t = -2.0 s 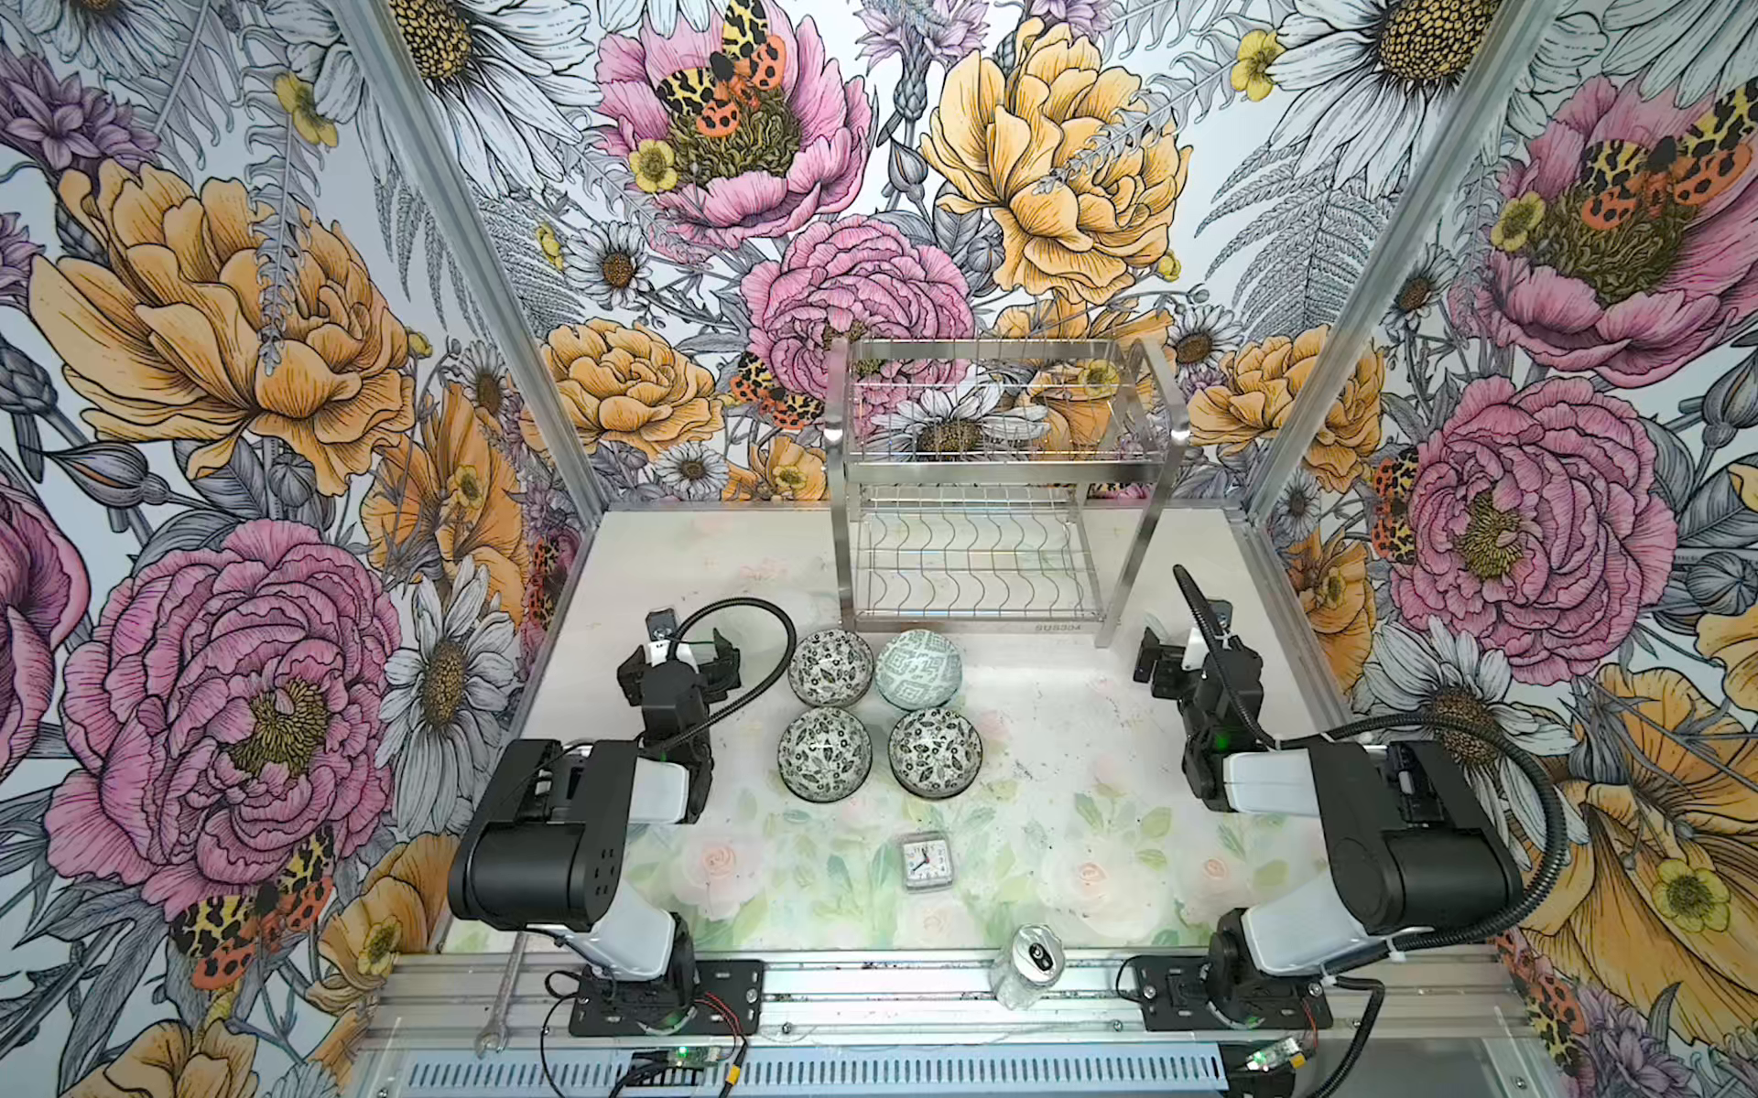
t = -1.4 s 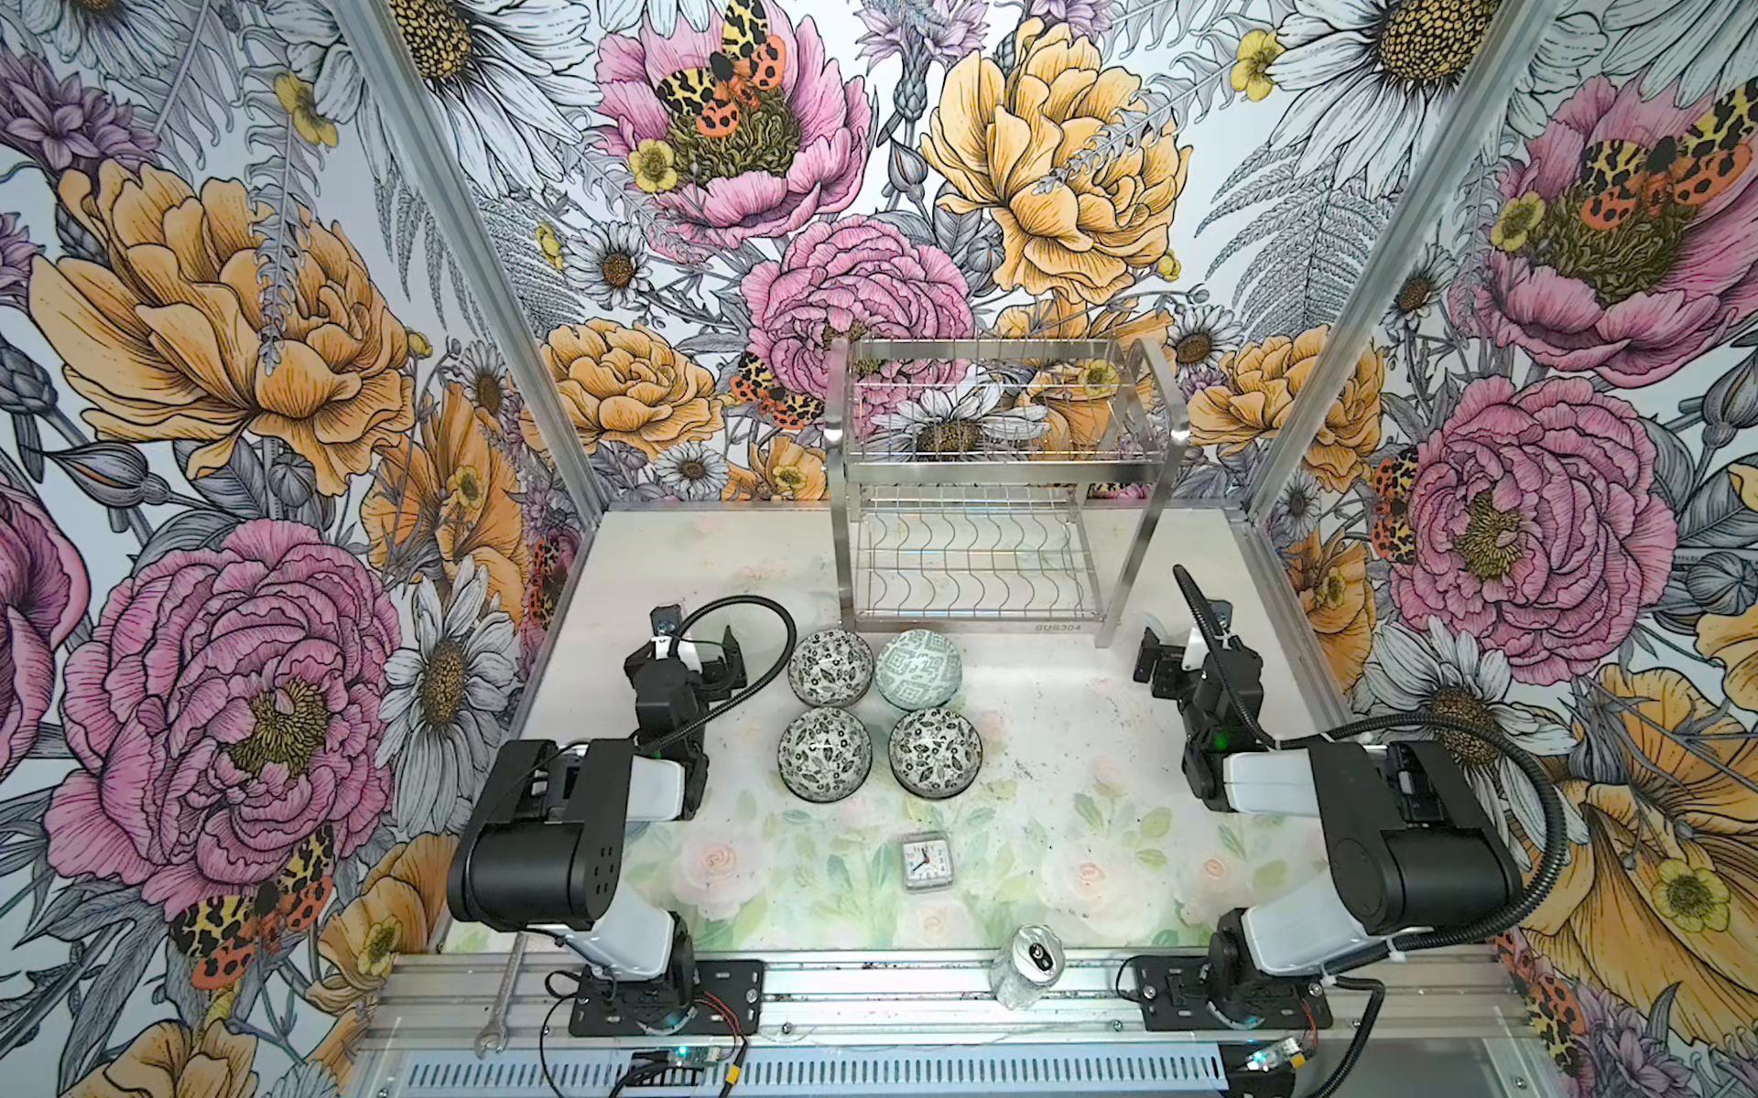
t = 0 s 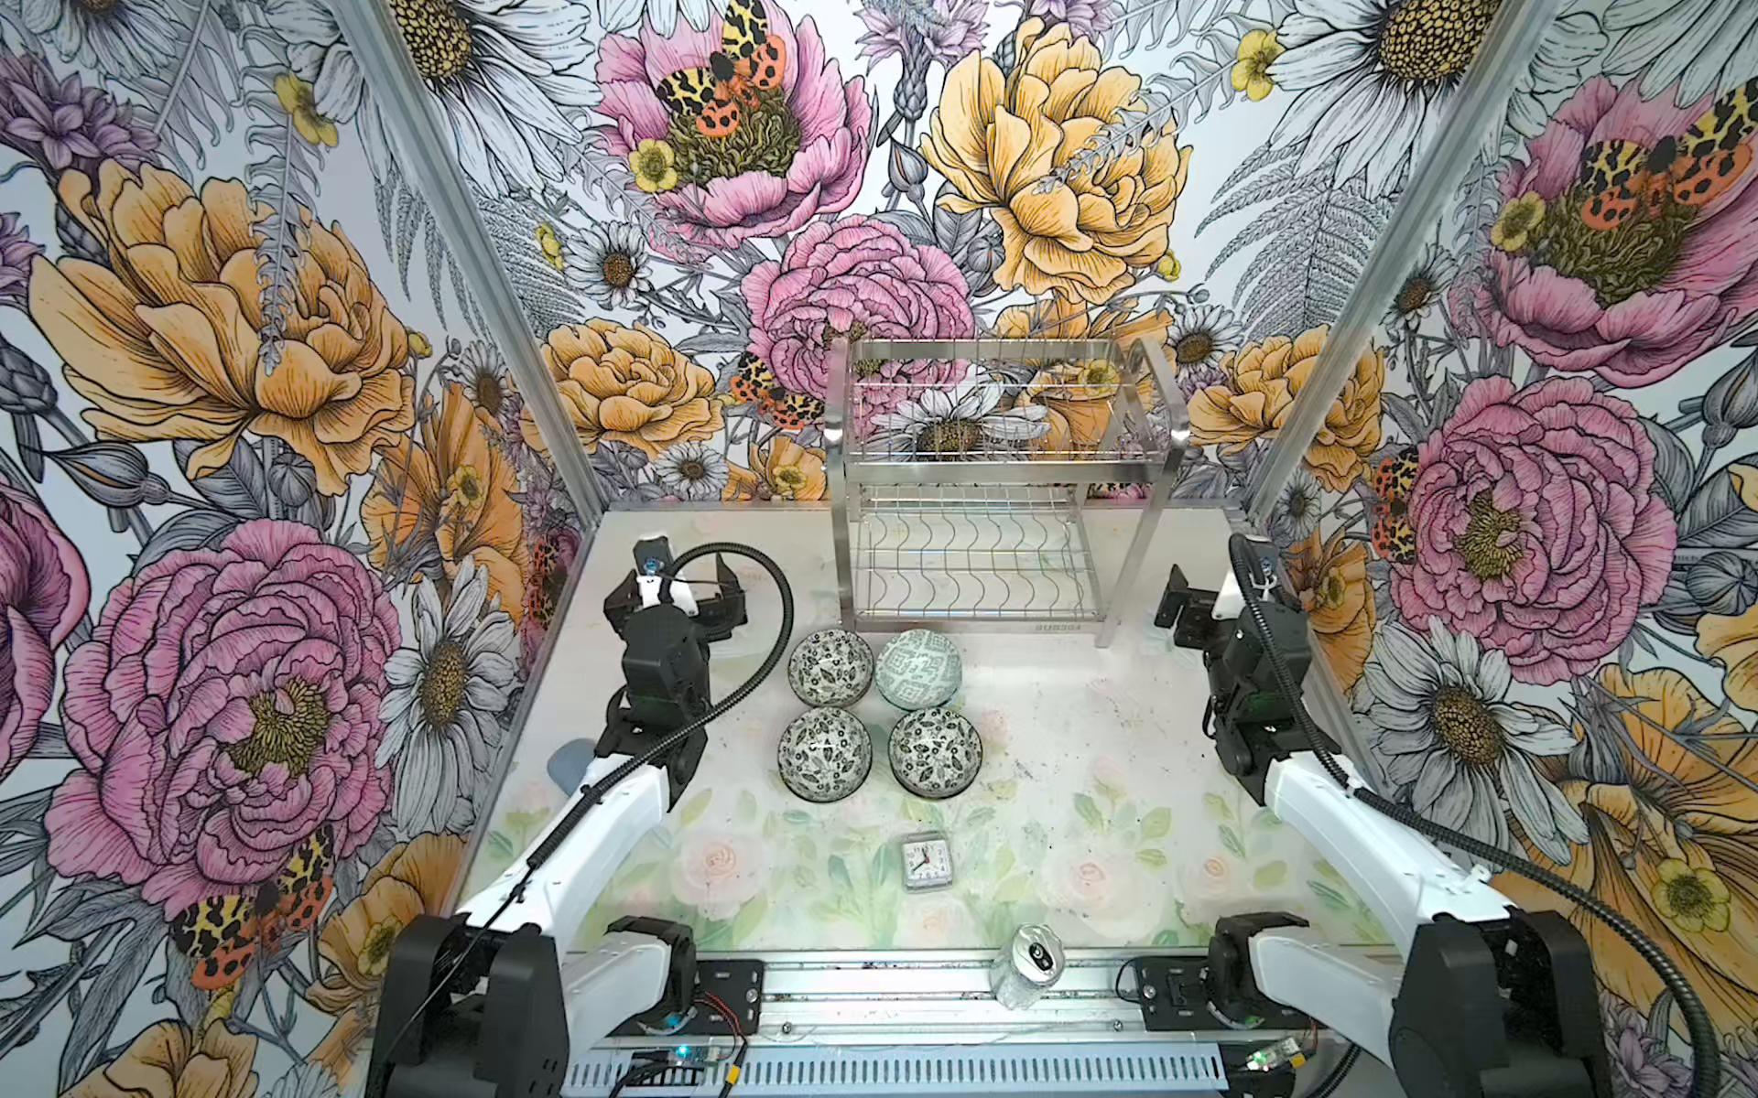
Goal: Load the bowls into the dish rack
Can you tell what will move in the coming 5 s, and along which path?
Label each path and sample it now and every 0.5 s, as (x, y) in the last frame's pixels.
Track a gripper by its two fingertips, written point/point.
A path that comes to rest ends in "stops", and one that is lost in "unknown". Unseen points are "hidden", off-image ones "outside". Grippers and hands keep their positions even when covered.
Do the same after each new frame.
black-and-white patterned bowl with pink outside: (830, 667) (830, 667) (830, 667) (830, 667) (830, 667) (830, 667) (829, 666) (827, 665) (824, 664) (821, 637) (871, 634)
robot's left gripper: (640, 576)/(719, 562) (688, 590)/(763, 582) (740, 636)/(808, 629) (767, 657)/(813, 652) (784, 670)/(806, 667) (789, 677)/(801, 676) (787, 675)/(798, 674) (788, 671)/(794, 671) (785, 663)/(788, 662) (778, 632)/(782, 632) (823, 621)/(826, 621)
robot's right gripper: (1175, 571)/(1256, 582) (1110, 559)/(1188, 559) (1064, 597)/(1136, 590) (1050, 595)/(1122, 586) (1052, 596)/(1124, 587) (1053, 597)/(1125, 587) (1055, 597)/(1127, 587) (1055, 597)/(1126, 586) (1055, 597)/(1126, 586) (1053, 598)/(1124, 586) (1030, 597)/(1100, 581)

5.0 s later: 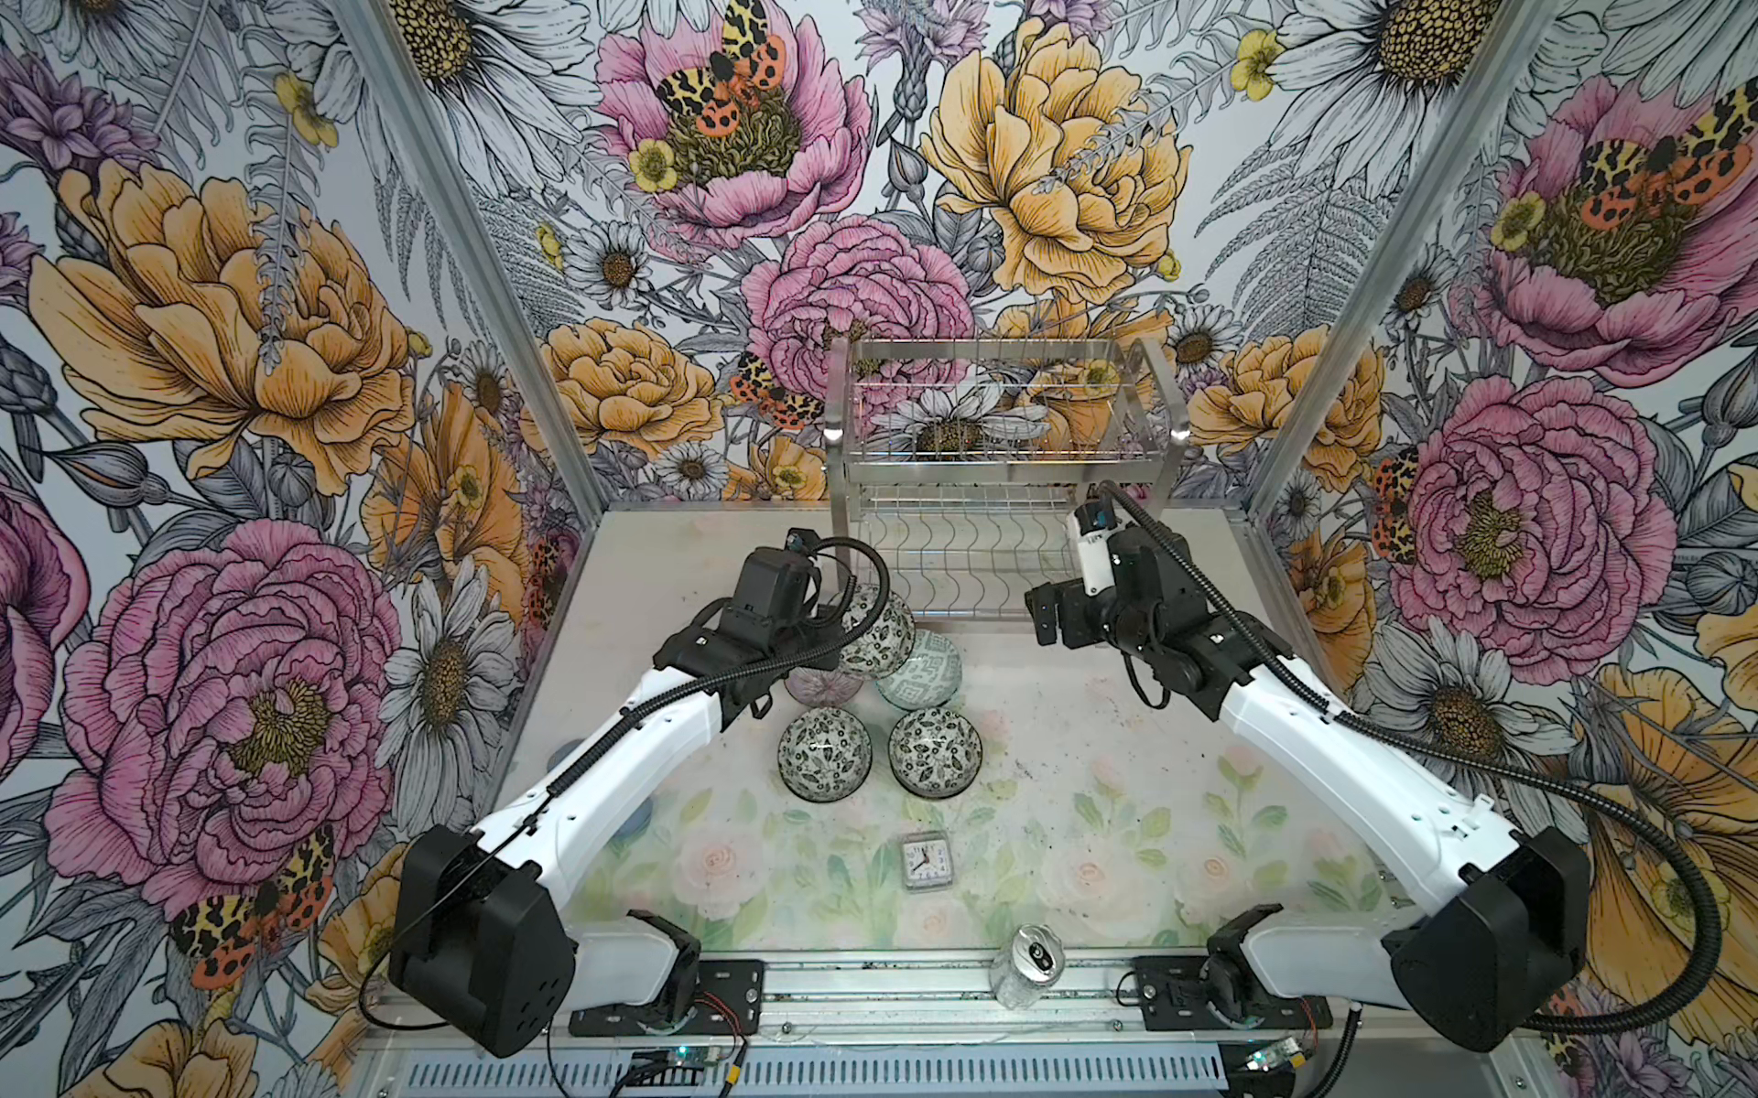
black-and-white patterned bowl with pink outside: (871, 634) (924, 613) (952, 593) (957, 593) (966, 593) (1000, 595) (1030, 592) (1044, 585) (1027, 568) (1036, 541) (1052, 522)
robot's left gripper: (823, 621)/(826, 621) (884, 601)/(887, 601) (911, 581)/(914, 581) (914, 581)/(917, 582) (920, 585)/(925, 585) (828, 550)/(903, 564) (788, 548)/(866, 560) (777, 551)/(856, 563) stops
robot's right gripper: (1030, 597)/(1100, 581) (972, 603)/(1038, 589) (961, 600)/(1013, 594) (983, 588)/(995, 587) (997, 588)/(1003, 587) (1042, 592)/(1047, 591) (1056, 567)/(1060, 565) (1041, 564)/(1044, 562) (1028, 550)/(1030, 547) (1038, 527)/(1040, 524) (1050, 508)/(1053, 506)

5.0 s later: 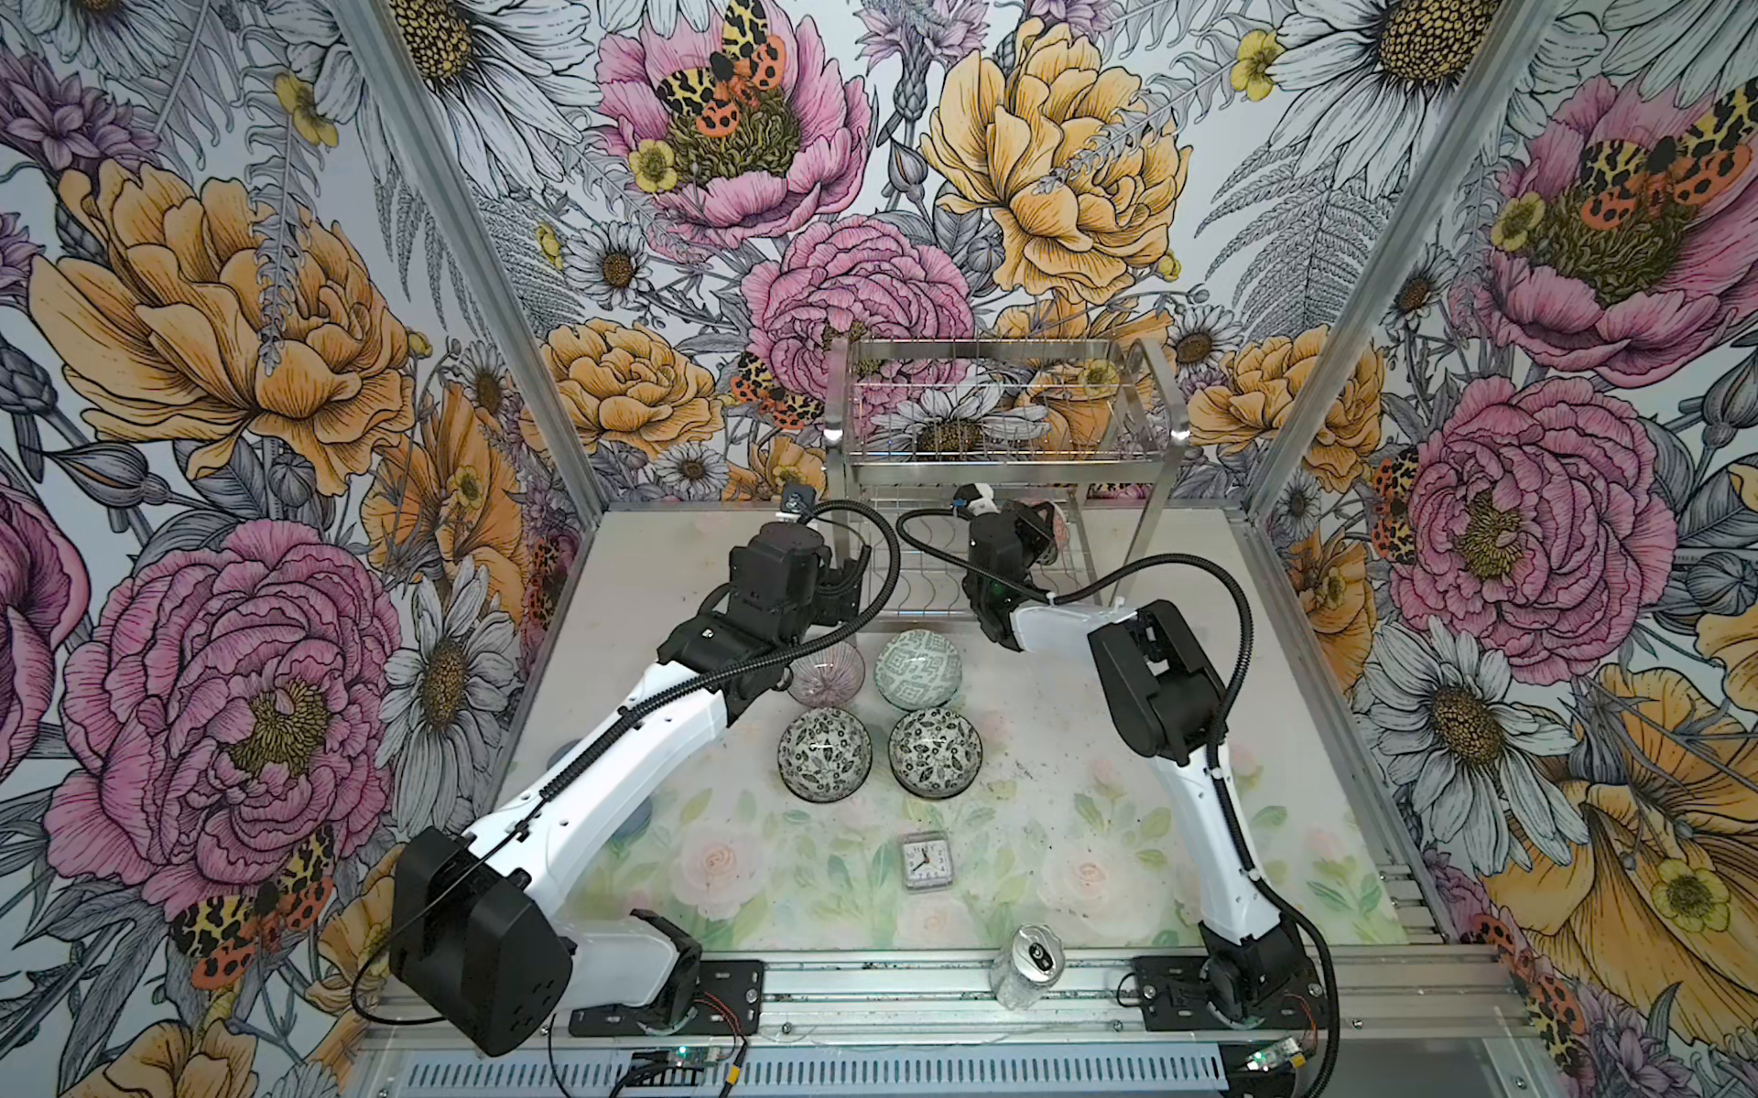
robot's left gripper: (769, 554)/(847, 564) (770, 555)/(846, 565) (764, 560)/(841, 569) (763, 560)/(839, 569) (763, 561)/(839, 570) (763, 562)/(839, 571) (763, 562)/(839, 571) (766, 571)/(841, 579) (786, 589)/(858, 596) (827, 622)/(892, 628) (859, 644)/(897, 648)
robot's right gripper: (1051, 508)/(1053, 505) (1066, 491)/(1068, 489) (1072, 488)/(1073, 486) (1071, 493)/(1072, 491) (1066, 502)/(1073, 495) (1056, 523)/(1088, 491) (1013, 546)/(1058, 507) (989, 584)/(1043, 540) (1015, 608)/(1086, 580) (1043, 601)/(1117, 588) (1039, 607)/(1111, 594)

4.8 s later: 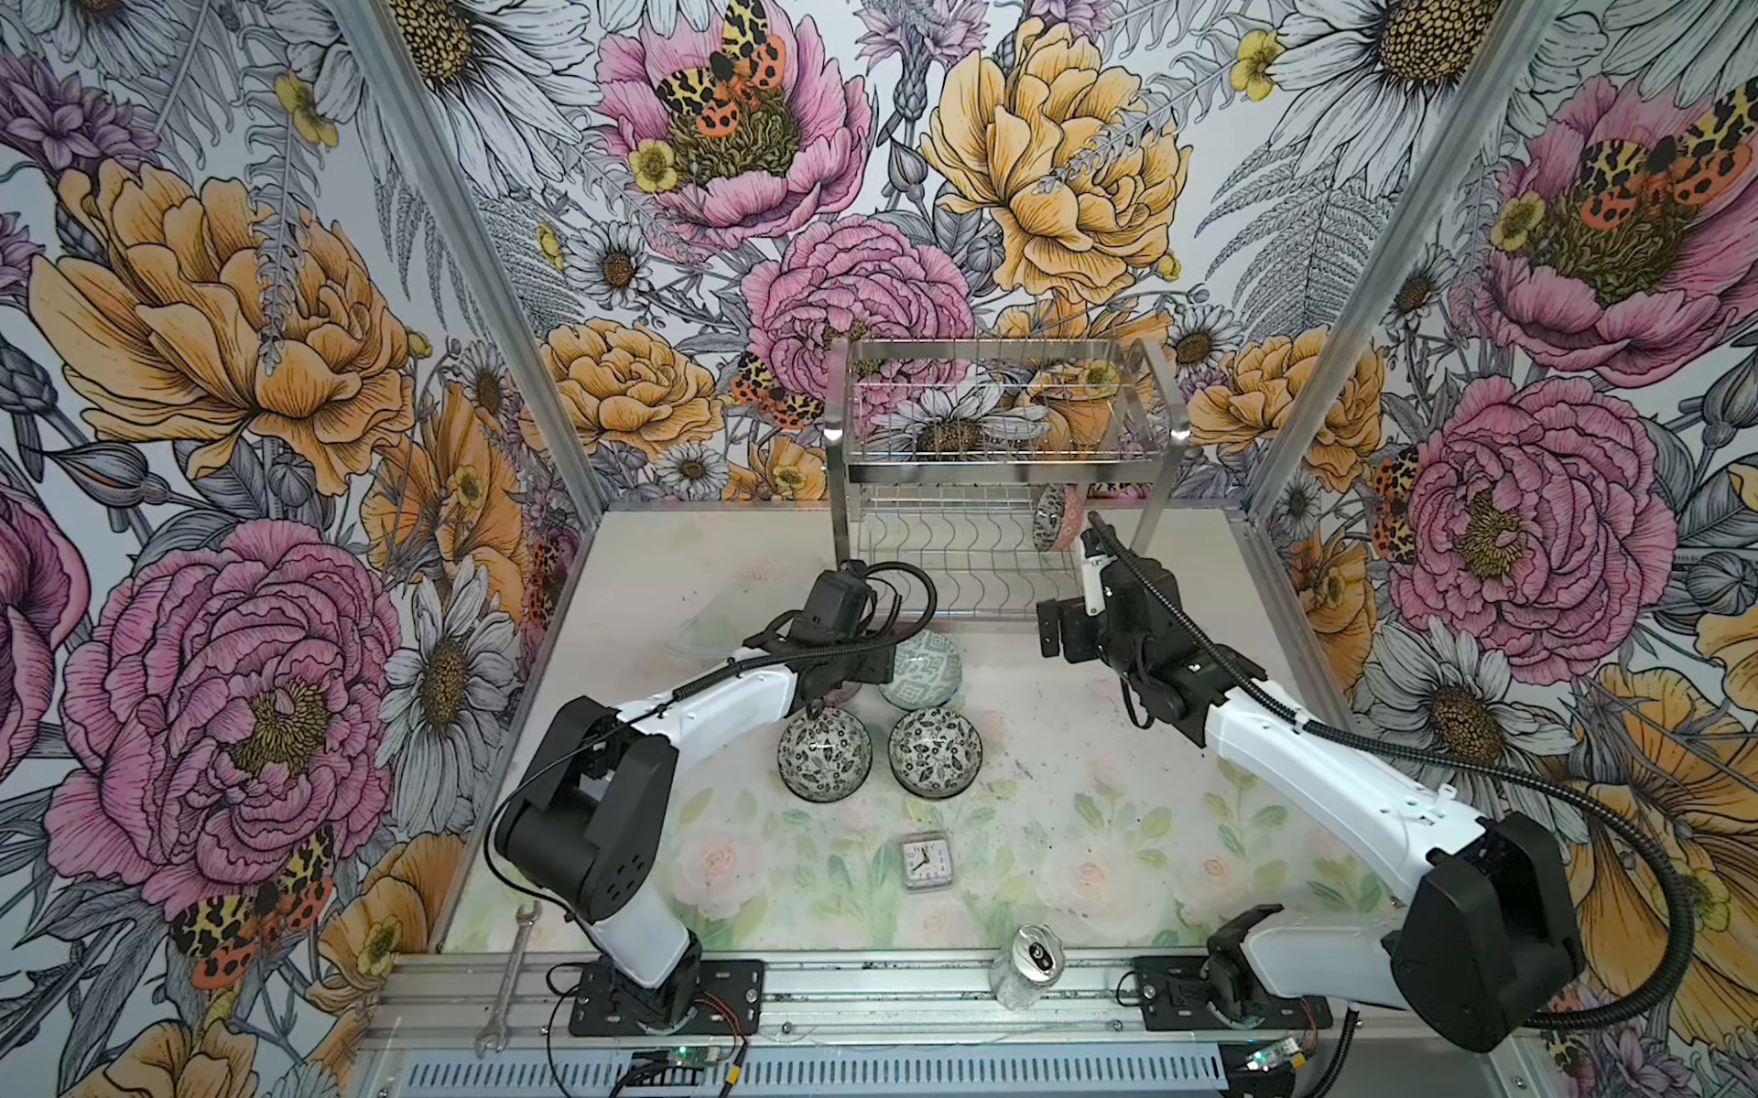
robot's left gripper: (851, 645)/(895, 650) (871, 643)/(899, 647) stops

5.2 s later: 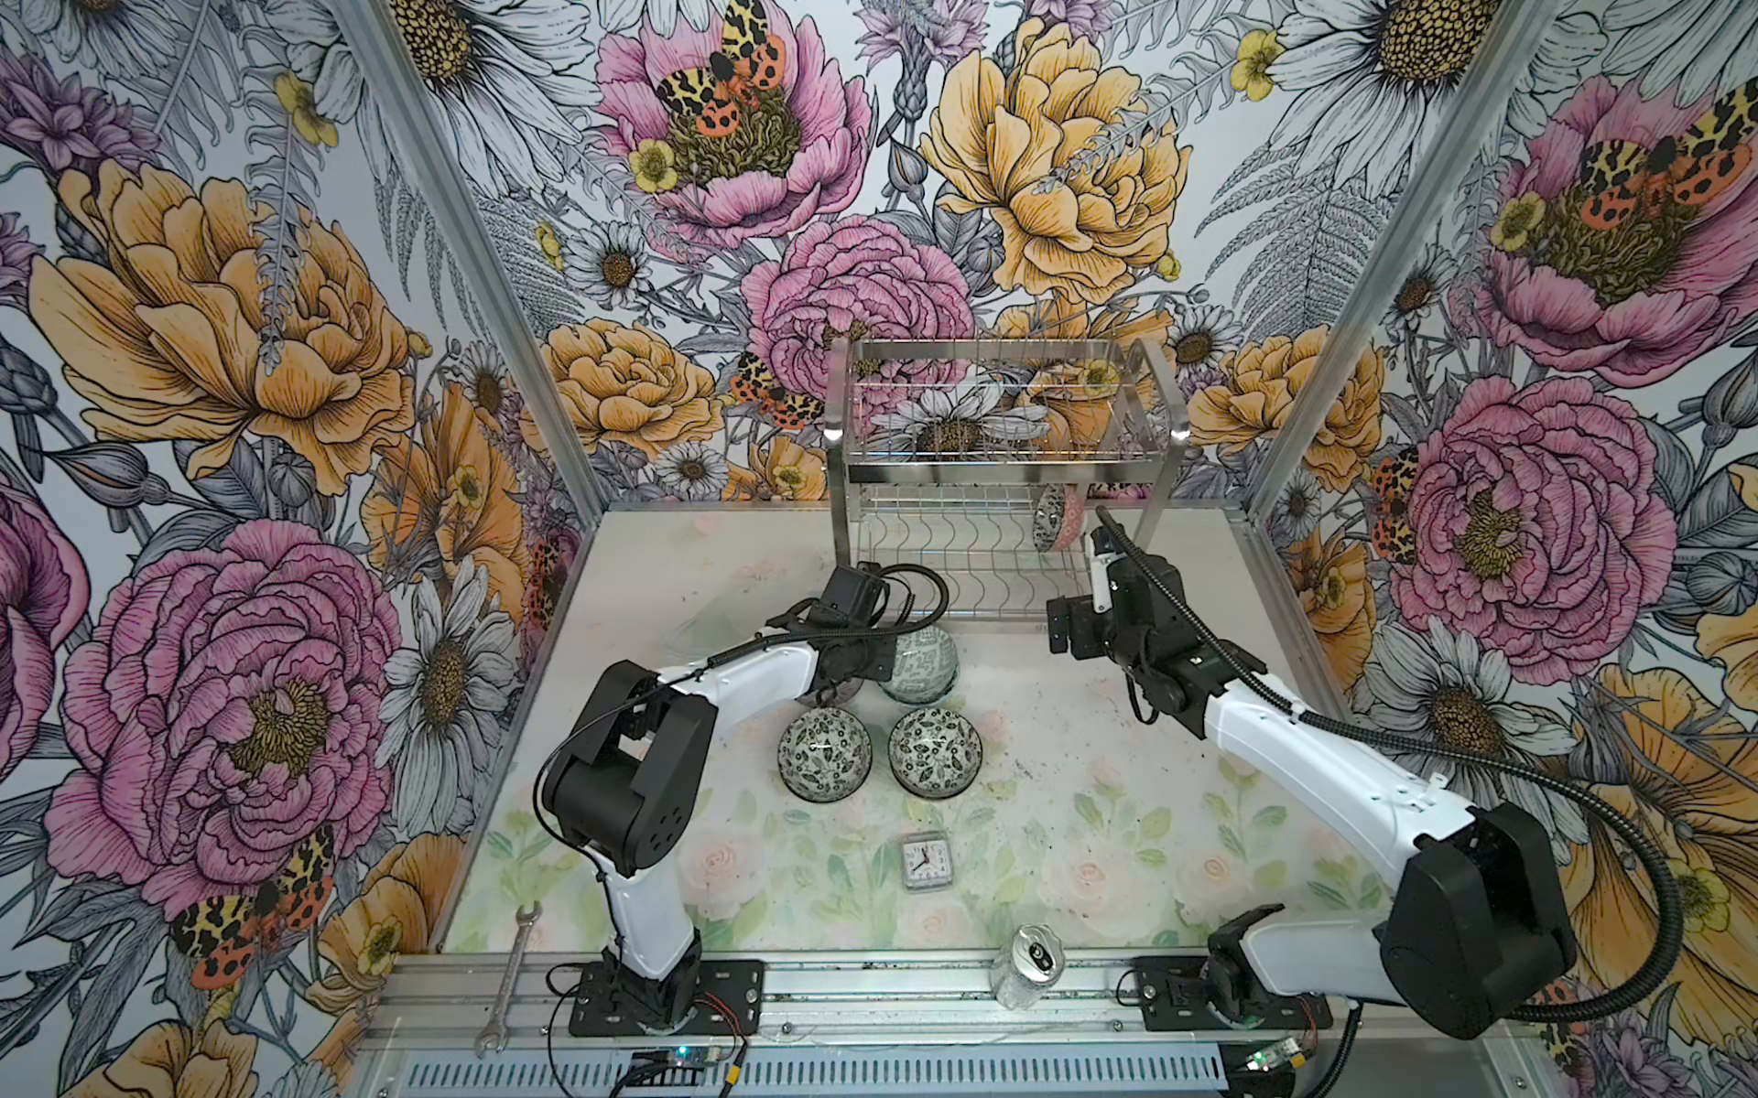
pale green patterned bowl: (915, 662) (915, 662) (915, 662) (915, 662) (914, 662) (912, 662) (915, 662) (912, 659) (931, 615) (970, 600) (996, 600)
robot's left gripper: (876, 652)/(880, 653) (876, 644)/(878, 644) (863, 645)/(884, 649) (871, 650)/(886, 653) (878, 646)/(882, 647) (877, 649)/(886, 651) (880, 648)/(884, 649) (875, 646)/(879, 646) (897, 598)/(901, 599) (943, 576)/(947, 577) (960, 580)/(964, 581)
robot's right gripper: (1051, 606)/(1121, 595) (1050, 606)/(1120, 596) (1052, 608)/(1122, 598) (1052, 611)/(1122, 601) (1054, 610)/(1124, 601) (1055, 610)/(1125, 601) (1057, 610)/(1127, 602) (1060, 607)/(1131, 599) (1045, 604)/(1114, 596) (995, 600)/(1052, 600) (1023, 599)/(1026, 599)

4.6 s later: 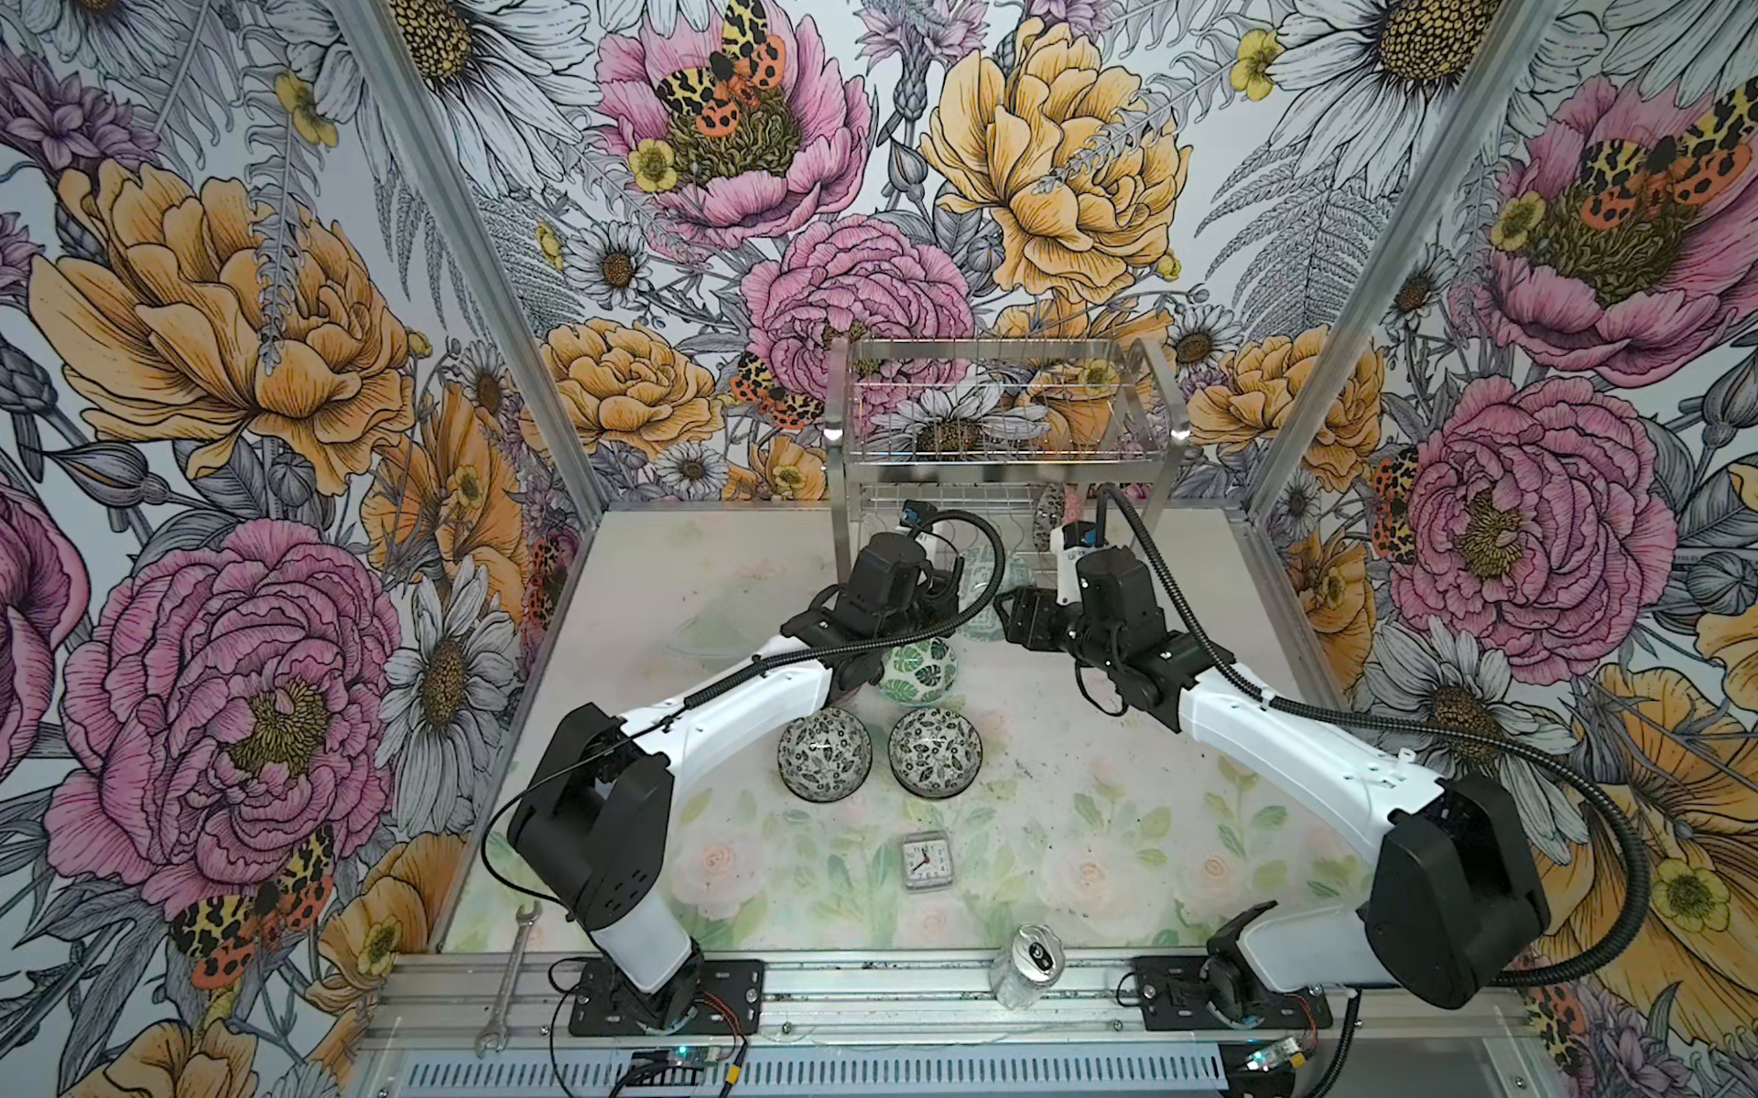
pale green patterned bowl: (981, 596) (1001, 602) (1029, 604) (1058, 593) (1061, 576) (1072, 567) stops
robot's left gripper: (949, 577)/(953, 578) (957, 584)/(962, 585) (837, 566)/(907, 586) (785, 583)/(855, 599) (756, 578)/(832, 591) (729, 597)/(804, 607) stops
robot's right gripper: (997, 599)/(1042, 604) (1021, 601)/(1026, 602) (1067, 595)/(1073, 594) (1056, 562)/(1061, 560) (1070, 557)/(1073, 554) (1089, 553)/(1092, 551) (1089, 540)/(1092, 538) (1095, 544)/(1097, 542) (1091, 550)/(1094, 548) (1078, 568)/(1107, 546) (1025, 571)/(1071, 536)

